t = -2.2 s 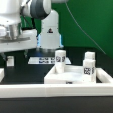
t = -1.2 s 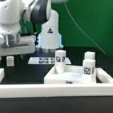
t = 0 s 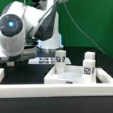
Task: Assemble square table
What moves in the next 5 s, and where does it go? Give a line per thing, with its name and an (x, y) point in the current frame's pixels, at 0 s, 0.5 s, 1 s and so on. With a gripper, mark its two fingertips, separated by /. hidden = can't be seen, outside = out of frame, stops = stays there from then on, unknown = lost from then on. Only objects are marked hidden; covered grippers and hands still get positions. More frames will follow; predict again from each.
white table leg: (10, 61) hidden hidden hidden hidden hidden (28, 50) (32, 53) (37, 55) (41, 56) (44, 57)
gripper: (4, 64)/(19, 62) (1, 65)/(16, 62) (4, 65)/(14, 63) (7, 65)/(14, 63) (17, 58)/(24, 57) (18, 58)/(26, 57) (22, 52)/(30, 52) (27, 51)/(35, 51) (29, 52)/(37, 53) (38, 48)/(48, 49) (42, 46)/(51, 46)

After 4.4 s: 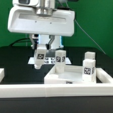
white table leg: (40, 56) (43, 57) (46, 58) (47, 59) (48, 60) (49, 61) (52, 62) (54, 64) (55, 66) (55, 67) (54, 67)
white table leg: (60, 60) (60, 60) (60, 60) (60, 60) (60, 60) (60, 60) (60, 60) (60, 60) (60, 60) (59, 60) (57, 60)
white table leg: (90, 62) (90, 62) (90, 62) (90, 62) (90, 62) (90, 62) (90, 62) (89, 62) (89, 62) (88, 61) (86, 61)
gripper: (35, 50)/(44, 50) (42, 46)/(51, 46) (41, 52)/(51, 51) (43, 52)/(52, 52) (42, 50)/(52, 50) (44, 51)/(53, 52) (49, 53)/(58, 53) (49, 55)/(59, 55) (50, 58)/(60, 58) (51, 58)/(60, 59) (49, 58)/(61, 59)

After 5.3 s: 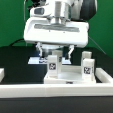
white table leg: (52, 67) (52, 67) (52, 67) (52, 67) (52, 67) (51, 67) (50, 67) (52, 67) (56, 67) (57, 68) (58, 68)
white square tabletop: (70, 76) (70, 76) (70, 76) (70, 76) (70, 76) (68, 76) (68, 76) (69, 76) (71, 76) stops
white table leg: (57, 60) (57, 60) (57, 60) (57, 60) (57, 60) (57, 60) (56, 60) (54, 60) (53, 60) stops
white table leg: (86, 61) (86, 61) (86, 61) (86, 61) (86, 61) (86, 62) (86, 62) (84, 61) (82, 60) stops
white table leg: (88, 70) (88, 70) (88, 70) (88, 70) (88, 70) (86, 71) (86, 70) (88, 70) (90, 68) (91, 68) (91, 68)
gripper: (44, 58)/(65, 59) (42, 55)/(63, 57) (43, 56)/(63, 57) (45, 60)/(65, 59) (40, 61)/(60, 60) (45, 61)/(54, 60) (46, 60)/(55, 60) (48, 61)/(56, 62) (54, 61)/(58, 63) (53, 60)/(60, 64) (50, 61)/(64, 64)

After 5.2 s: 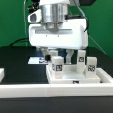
white table leg: (58, 68) (58, 68) (58, 68) (58, 68) (58, 68) (57, 68) (59, 68) (61, 68) (64, 69) stops
white square tabletop: (72, 76) (72, 76) (72, 76) (72, 76) (72, 76) (72, 76) (72, 75) (73, 75) (74, 75) stops
white table leg: (91, 68) (91, 68) (91, 68) (91, 68) (91, 68) (91, 68) (92, 67) (94, 67) (96, 67) stops
gripper: (49, 61)/(65, 63) (47, 62)/(67, 62) (49, 63)/(70, 62) (48, 63)/(69, 62) (53, 63)/(62, 62) (53, 63)/(62, 63) (54, 62)/(62, 63) (57, 63)/(63, 64) (63, 63)/(64, 65) (64, 63)/(63, 65) (61, 62)/(70, 66)

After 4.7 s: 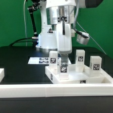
gripper: (63, 62)/(65, 66) (60, 63)/(71, 66) (57, 63)/(74, 65) (55, 64)/(76, 64) (54, 64)/(75, 64) (60, 64)/(69, 64) (60, 64)/(68, 64) (61, 64)/(67, 65) (63, 63)/(65, 65) (64, 63)/(63, 64) (62, 63)/(68, 65)

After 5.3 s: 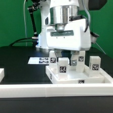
white square tabletop: (74, 75) (74, 75) (74, 75) (74, 75) (74, 75) (74, 75) (75, 75) (77, 76) (79, 76) stops
white table leg: (53, 61) (53, 61) (53, 61) (53, 61) (53, 61) (53, 61) (55, 61) (57, 61) (60, 60) stops
white table leg: (81, 59) (81, 59) (81, 59) (81, 59) (81, 59) (80, 59) (82, 59) (85, 60) (89, 60) stops
white table leg: (95, 67) (95, 67) (95, 67) (95, 67) (95, 67) (95, 67) (96, 66) (97, 67) (99, 68) stops
gripper: (61, 63)/(72, 65) (56, 63)/(74, 64) (54, 63)/(75, 64) (53, 63)/(74, 64) (59, 63)/(68, 64) (58, 63)/(66, 64) (60, 63)/(64, 64) (62, 62)/(63, 64) (62, 62)/(64, 64) (58, 62)/(69, 65) (55, 62)/(72, 64)

